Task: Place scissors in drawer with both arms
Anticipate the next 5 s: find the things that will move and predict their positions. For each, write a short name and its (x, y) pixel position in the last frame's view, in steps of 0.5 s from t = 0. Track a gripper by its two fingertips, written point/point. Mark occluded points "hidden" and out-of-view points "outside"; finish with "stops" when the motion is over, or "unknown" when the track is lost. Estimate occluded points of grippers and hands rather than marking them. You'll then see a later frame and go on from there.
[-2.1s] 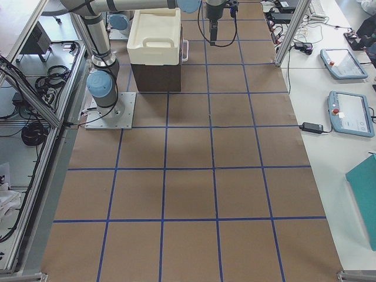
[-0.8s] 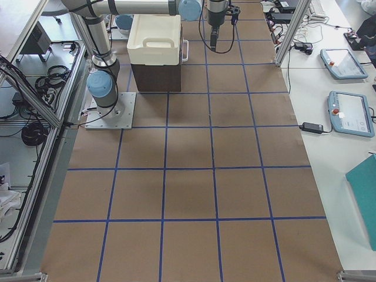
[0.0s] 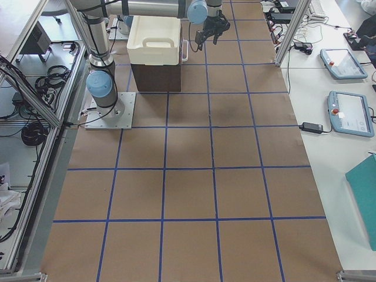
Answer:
robot's left gripper: outside outside outside outside (213, 4)/(203, 3) (214, 8)/(204, 6) (214, 9)/(206, 8) (214, 10)/(207, 9) (213, 10)/(208, 10) (213, 9)/(209, 9) (214, 7)/(210, 6)
robot's right gripper: (214, 45)/(201, 50) (210, 47)/(195, 48) (208, 50)/(193, 49) (204, 53)/(190, 50) (202, 53)/(189, 49) (201, 52)/(187, 47) (199, 54)/(186, 48) (198, 55)/(185, 50) (197, 57)/(185, 51) stops

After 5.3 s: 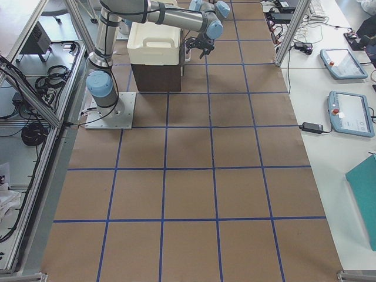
wooden drawer with white handle: (172, 52) (175, 52) (179, 52) (182, 52) (185, 53) (187, 53) (190, 53) (191, 54) (193, 54) stops
robot's left gripper: (215, 5)/(211, 4) (215, 0)/outside outside outside outside stops
robot's right gripper: (199, 58)/(187, 54) (204, 56)/(192, 53) (209, 55)/(196, 53) (210, 54)/(197, 53) (213, 55)/(200, 55) (217, 55)/(204, 55) (220, 54)/(207, 55) (221, 55)/(208, 56) (223, 56)/(210, 56) (226, 56)/(213, 56) (226, 56)/(214, 58)

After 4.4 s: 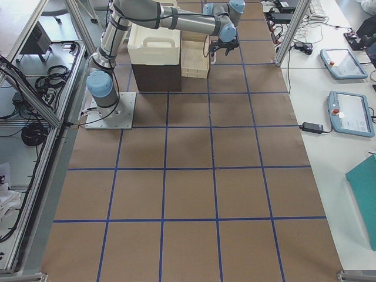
orange-handled scissors: hidden hidden hidden hidden hidden hidden hidden (199, 26) (197, 32) (195, 37) (194, 42)
robot's left gripper: outside outside outside outside outside (205, 8)/(199, 8) (204, 22)/(198, 21) (203, 27)/(198, 26) (201, 34)/(195, 33) (199, 39)/(193, 38) (198, 42)/(193, 40)
robot's right gripper: (225, 56)/(212, 56) (226, 56)/(214, 57) (228, 56)/(215, 57) (228, 52)/(214, 53) (228, 46)/(215, 48) (229, 43)/(219, 50) (229, 41)/(222, 51) (224, 38)/(219, 49) (216, 32)/(215, 44) (214, 32)/(213, 44) (211, 35)/(210, 46)

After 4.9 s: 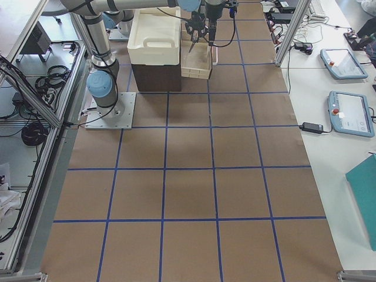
orange-handled scissors: (194, 41) (194, 43) (194, 45) (194, 46) (194, 48) stops
robot's left gripper: (198, 41)/(193, 40) (198, 43)/(192, 42) (198, 45)/(193, 44) (198, 47)/(193, 45) (198, 49)/(193, 47) (197, 49)/(192, 48) (198, 49)/(191, 47) (201, 43)/(191, 42) (202, 19)/(192, 19) outside outside

